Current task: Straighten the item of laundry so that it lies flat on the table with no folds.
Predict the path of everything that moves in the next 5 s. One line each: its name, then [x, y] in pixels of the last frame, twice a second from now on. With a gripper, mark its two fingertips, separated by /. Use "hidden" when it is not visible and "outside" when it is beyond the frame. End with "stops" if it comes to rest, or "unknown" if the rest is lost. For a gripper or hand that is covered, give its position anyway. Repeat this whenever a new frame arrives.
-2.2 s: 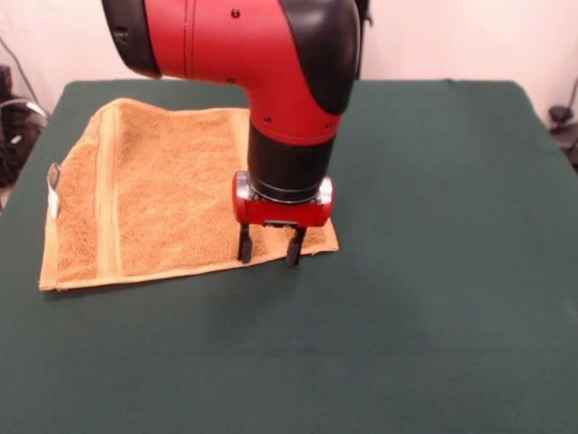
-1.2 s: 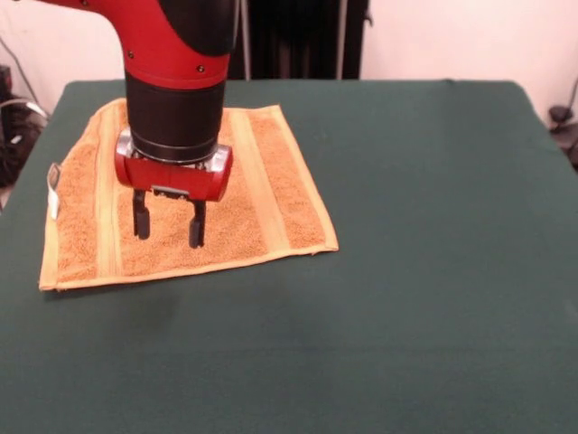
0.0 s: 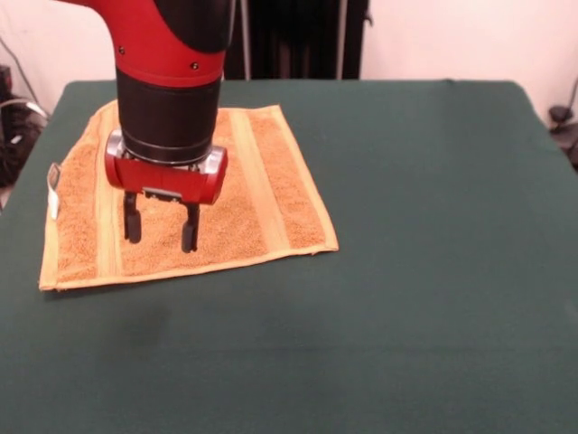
gripper: [188, 256]/[148, 249] [192, 265]/[152, 258] [201, 251]/[161, 245] [221, 224]/[183, 218] [233, 212]/[197, 207] [236, 210]/[200, 206] [242, 212]/[206, 207] [273, 211]/[237, 208] [291, 212]/[255, 209] [285, 212]/[249, 209] [280, 245]/[246, 242]

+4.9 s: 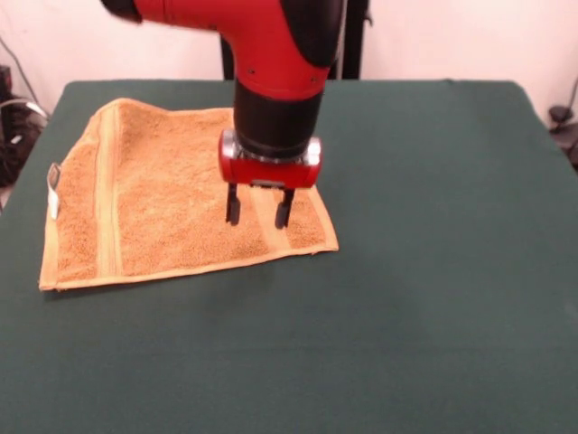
gripper: [280, 230]/[245, 227] [280, 258]/[246, 255] stops

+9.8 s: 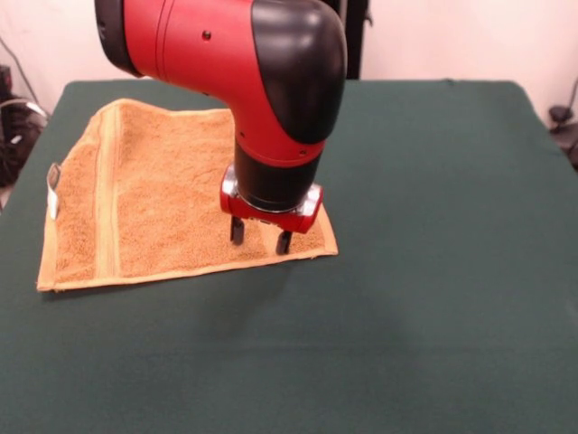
gripper: [280, 258]/[247, 249] [280, 259]/[257, 252] [272, 256]/[272, 256] stops

